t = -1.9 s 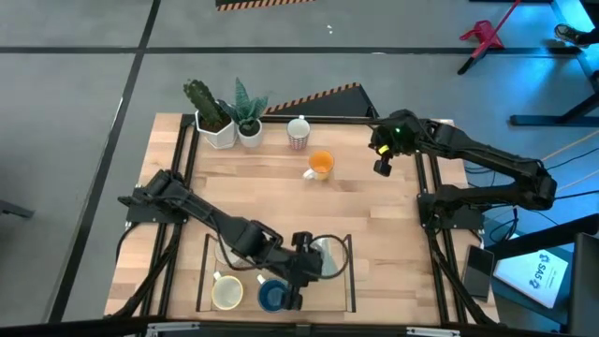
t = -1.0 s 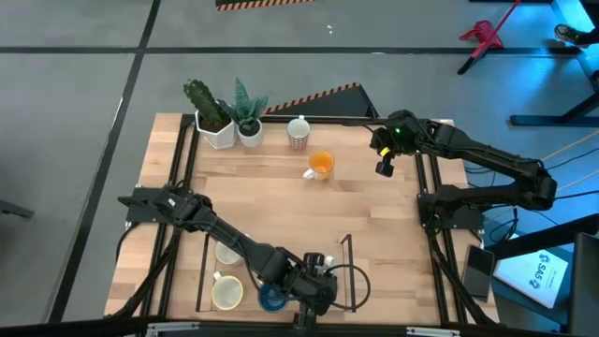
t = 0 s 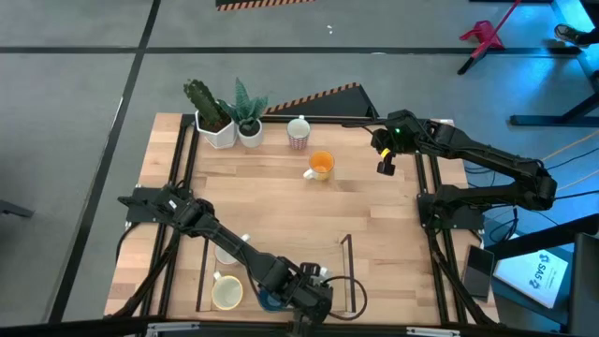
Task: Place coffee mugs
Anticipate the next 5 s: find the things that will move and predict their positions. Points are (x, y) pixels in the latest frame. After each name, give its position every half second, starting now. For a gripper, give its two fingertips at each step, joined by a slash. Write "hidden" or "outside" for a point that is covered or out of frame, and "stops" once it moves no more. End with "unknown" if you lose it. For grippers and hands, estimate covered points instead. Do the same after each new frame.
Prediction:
robot's left gripper: (317, 306)/(317, 307) (315, 304)/(315, 305) (315, 305)/(315, 306) (315, 306)/(314, 307) (314, 306)/(314, 307) (315, 302)/(314, 307) (322, 307)/(320, 317) (328, 305)/(326, 314) (331, 297)/(331, 306) (334, 281)/(334, 291) (309, 217)/(310, 227)
robot's right gripper: (372, 144)/(372, 144) (372, 144)/(372, 144) (373, 143)/(373, 143) (373, 142)/(373, 142) (373, 143)/(373, 143) (373, 143)/(373, 143) (373, 143)/(373, 143) (373, 143)/(373, 143) (373, 143)/(373, 143) (371, 145)/(371, 145) (349, 187)/(349, 187)

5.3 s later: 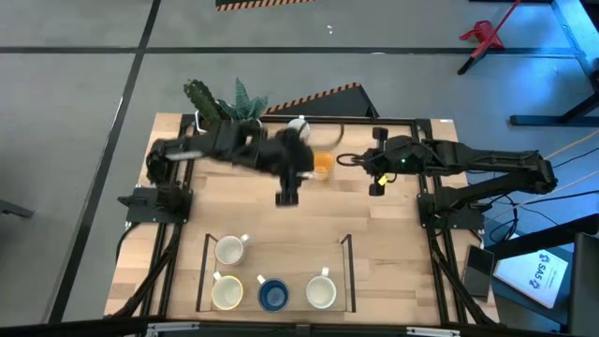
orange mug: (320, 166) (320, 166) (320, 166) (320, 166) hidden hidden (280, 224) (273, 241) (271, 243) (270, 246) (268, 250)
robot's left gripper: (308, 168)/(308, 178) (323, 165)/(321, 173) (318, 170)/(317, 177) (318, 171)/(317, 178) (319, 177)/(319, 178) (307, 194)/(307, 194) (282, 235)/(282, 235) (279, 254)/(279, 254) (275, 256)/(275, 256) (274, 261)/(274, 261) (271, 264)/(271, 264)

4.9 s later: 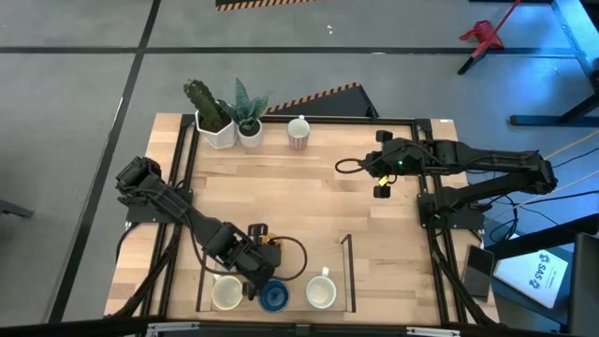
robot's left gripper: (271, 264)/(271, 264) (271, 263)/(271, 265) (274, 258)/(274, 267) (289, 202)/(289, 212) (310, 141)/(310, 149) (310, 151)/(310, 158) (302, 132)/(304, 139) (292, 122)/(295, 129) (287, 141)/(290, 149) (289, 149)/(291, 157) (287, 151)/(290, 160)
robot's right gripper: (359, 163)/(359, 163) (359, 163)/(359, 163) (359, 163)/(359, 163) (359, 161)/(359, 161) (360, 162)/(360, 162) (361, 162)/(361, 162) (330, 120)/(330, 120) (317, 92)/(317, 92) (306, 117)/(306, 117) (294, 139)/(294, 136) (296, 145)/(295, 134)

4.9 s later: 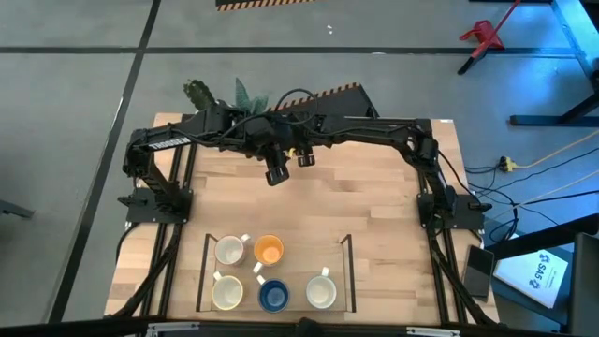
white patterned mug: hidden hidden (299, 133) hidden hidden hidden hidden (293, 180) stops
robot's left gripper: (288, 150)/(290, 158) (287, 153)/(290, 162) (287, 153)/(290, 162) (282, 158)/(284, 167) (278, 168)/(279, 177) (269, 165)/(271, 174) (266, 171)/(268, 180) (265, 175)/(266, 185) (258, 154)/(261, 164) (278, 157)/(282, 166) (297, 167)/(301, 173)
robot's right gripper: (296, 145)/(295, 133) (298, 144)/(298, 135) (302, 141)/(302, 140) (302, 152)/(302, 152) (298, 176)/(298, 176) (297, 190)/(297, 190) (297, 194)/(295, 189) (295, 188)/(292, 180) (339, 148)/(338, 138) (358, 132)/(359, 121) (411, 128)/(414, 116)

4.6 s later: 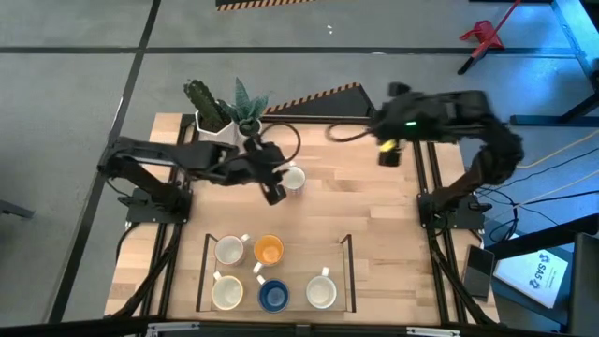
white patterned mug: (293, 180) (293, 180) (293, 180) (293, 180) (295, 186) (305, 208) (310, 233) (312, 240) (314, 247) stops
robot's left gripper: (284, 161)/(288, 169) (296, 161)/(300, 167) (291, 161)/(295, 167) (288, 164)/(292, 170) (285, 176)/(286, 177) (308, 193)/(308, 194) (310, 222)/(310, 223) (314, 232)/(314, 233) (315, 236)/(315, 237) stops
robot's right gripper: (366, 130)/(368, 119) (419, 130)/(424, 120) (412, 154)/(417, 146) (410, 160)/(414, 151) stops

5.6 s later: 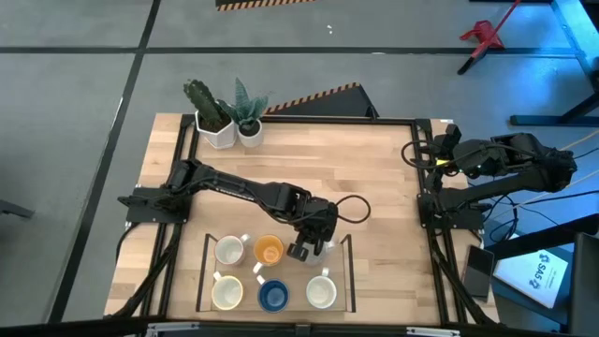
robot's left gripper: (319, 239)/(319, 239) (321, 238)/(320, 241) (321, 230)/(318, 238) (310, 194)/(308, 204) (237, 126)/(237, 137) (201, 158)/(200, 166) (231, 189)/(230, 195) (239, 192)/(238, 199) stops
robot's right gripper: (409, 160)/(413, 152) (409, 160)/(413, 152) (410, 160)/(414, 152) (412, 159)/(414, 150) (424, 142)/(428, 131) (400, 167)/(403, 158) (375, 184)/(377, 175) (374, 189)/(376, 180) (374, 197)/(374, 188) stops

